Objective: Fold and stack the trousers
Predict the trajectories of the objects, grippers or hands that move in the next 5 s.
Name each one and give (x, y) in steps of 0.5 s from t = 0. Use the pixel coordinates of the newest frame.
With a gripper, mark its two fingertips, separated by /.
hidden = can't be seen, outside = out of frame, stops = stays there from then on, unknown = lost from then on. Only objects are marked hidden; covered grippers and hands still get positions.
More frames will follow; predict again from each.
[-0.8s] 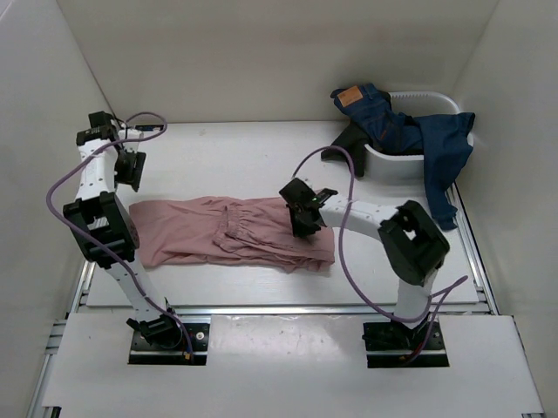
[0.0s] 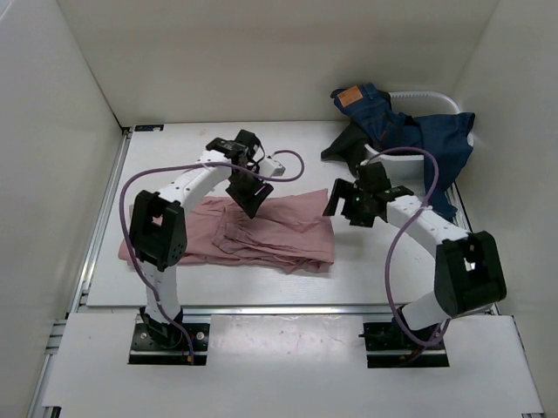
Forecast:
pink trousers: (231, 233) (231, 232) (258, 231) (347, 210) (319, 213) (308, 215) (301, 219) stops
robot's left gripper: (242, 206)/(253, 217) (233, 226)/(243, 236) (234, 213)/(246, 224) (234, 217)/(246, 227) (250, 213)/(260, 220) (251, 225)/(251, 225) (243, 223)/(247, 225) (207, 181)/(217, 185) (255, 205)/(262, 209) (246, 180)/(261, 190) (122, 140)/(159, 147)
robot's right gripper: (324, 214)/(349, 222) (312, 227)/(325, 233) (338, 225)/(338, 225) (406, 183)/(406, 183) (311, 193)/(311, 193) (287, 200)/(287, 200) (249, 198)/(268, 201) (290, 200)/(300, 200) (332, 242)/(332, 242) (323, 219)/(348, 223) (398, 182)/(431, 194)

